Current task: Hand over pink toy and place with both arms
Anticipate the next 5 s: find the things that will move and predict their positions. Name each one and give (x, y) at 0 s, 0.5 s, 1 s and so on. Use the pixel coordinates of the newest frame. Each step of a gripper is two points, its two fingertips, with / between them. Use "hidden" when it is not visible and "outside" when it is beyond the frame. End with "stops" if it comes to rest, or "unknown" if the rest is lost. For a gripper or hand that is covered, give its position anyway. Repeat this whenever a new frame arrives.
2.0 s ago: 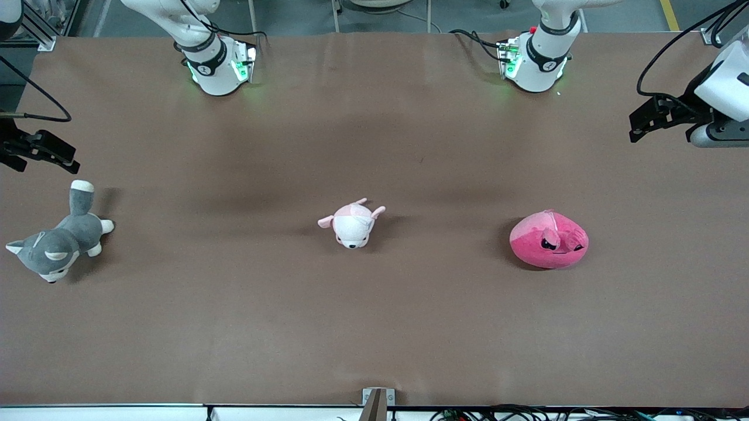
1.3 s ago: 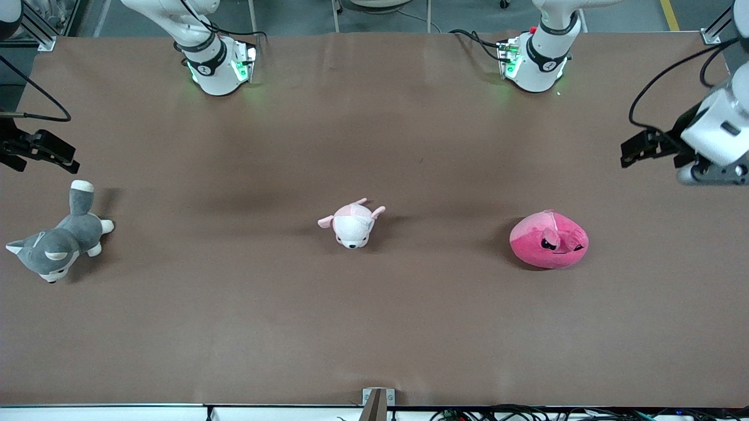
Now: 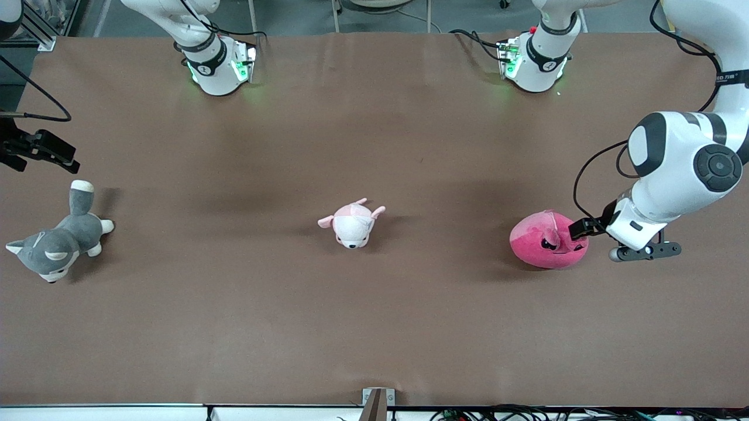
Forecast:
round bright pink plush toy: (549, 240) (550, 240) (549, 239) (497, 219) (446, 200) (395, 180) (328, 170) (301, 169) (298, 168) stops
robot's left gripper: (574, 237)/(609, 234) (573, 239)/(594, 237) (580, 241)/(583, 240) (565, 242)/(568, 242) (509, 219)/(513, 219) (412, 167)/(415, 166) (338, 152)/(342, 151) (305, 151)/(308, 150) stops
robot's right gripper: (26, 167)/(75, 169) (26, 167)/(75, 169) (26, 167)/(75, 169) (53, 167)/(95, 166) (98, 164)/(126, 160) (143, 156)/(165, 146) (189, 147)/(209, 135) (236, 155)/(258, 142) (249, 163)/(272, 151) (254, 161)/(279, 148) (259, 159)/(285, 146)

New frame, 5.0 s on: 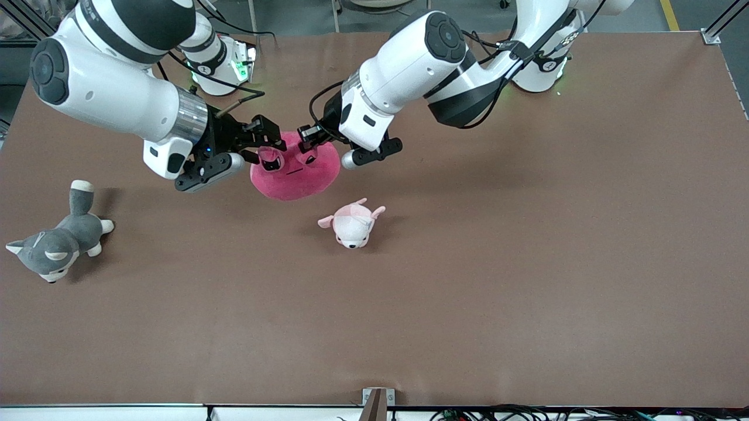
round bright pink plush toy: (295, 167) (295, 167) (293, 170) (284, 177) (265, 185) (220, 208) (195, 220) (195, 227) (202, 228) (206, 228) (209, 231)
robot's left gripper: (301, 149)/(304, 148) (301, 150)/(304, 149) (301, 150)/(304, 149) (307, 170)/(331, 164) (409, 233)/(442, 217) (504, 244)/(542, 229) (569, 231)/(616, 220) (618, 201)/(667, 194) (634, 162)/(684, 158) (627, 153)/(676, 150) (619, 152)/(667, 151)
robot's right gripper: (259, 159)/(285, 146) (261, 160)/(279, 151) (269, 157)/(273, 155) (267, 156)/(271, 155) (233, 170)/(236, 169) (184, 195)/(187, 195) (167, 214)/(169, 214) (166, 221)/(167, 222) (173, 223)/(175, 224) (178, 225)/(180, 225) (181, 228)/(183, 228)

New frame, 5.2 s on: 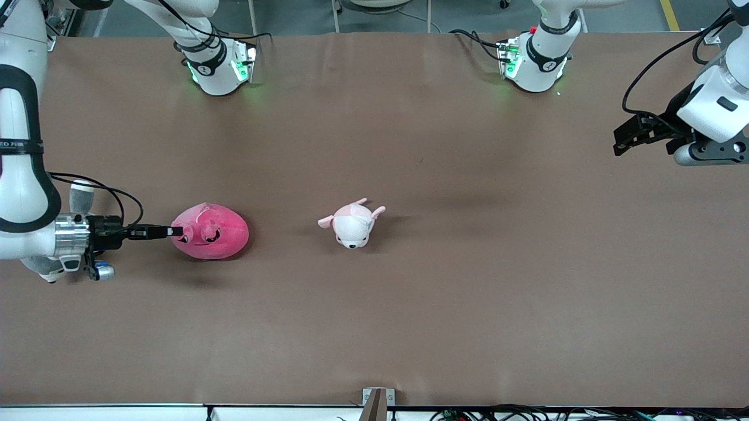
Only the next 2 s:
robot's left gripper: (617, 152)/(665, 151) (611, 150)/(660, 149) (623, 133)/(674, 132) stops
robot's right gripper: (178, 230)/(182, 231) (123, 234)/(143, 234) (57, 210)/(101, 207) (9, 178)/(62, 177) (27, 162)/(77, 162)

